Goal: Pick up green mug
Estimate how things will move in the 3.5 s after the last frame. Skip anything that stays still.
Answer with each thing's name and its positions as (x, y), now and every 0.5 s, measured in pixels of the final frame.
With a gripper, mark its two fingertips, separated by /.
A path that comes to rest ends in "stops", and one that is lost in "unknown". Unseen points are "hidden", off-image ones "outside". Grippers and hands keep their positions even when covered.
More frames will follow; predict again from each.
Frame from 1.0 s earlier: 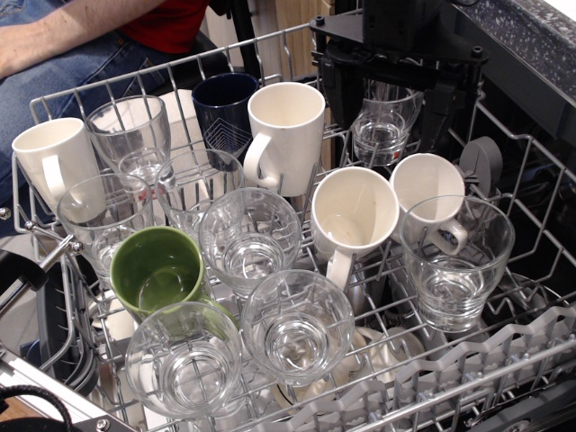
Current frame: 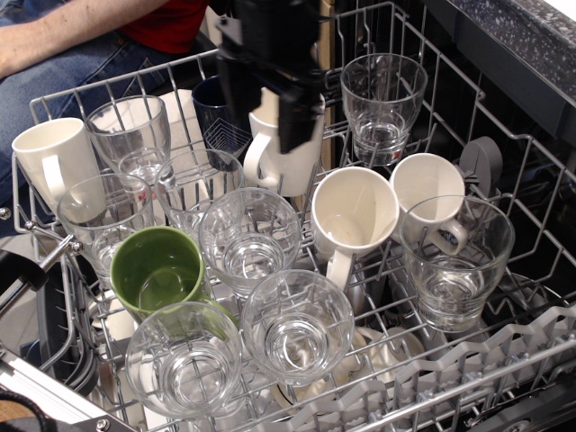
black robot gripper: (242, 120)/(289, 150) (163, 113)/(192, 150) (156, 135)/(163, 174) (138, 169)/(134, 207) (144, 192)/(140, 232) (149, 221)/(150, 257) (154, 238)/(158, 270) (153, 254)/(157, 272)

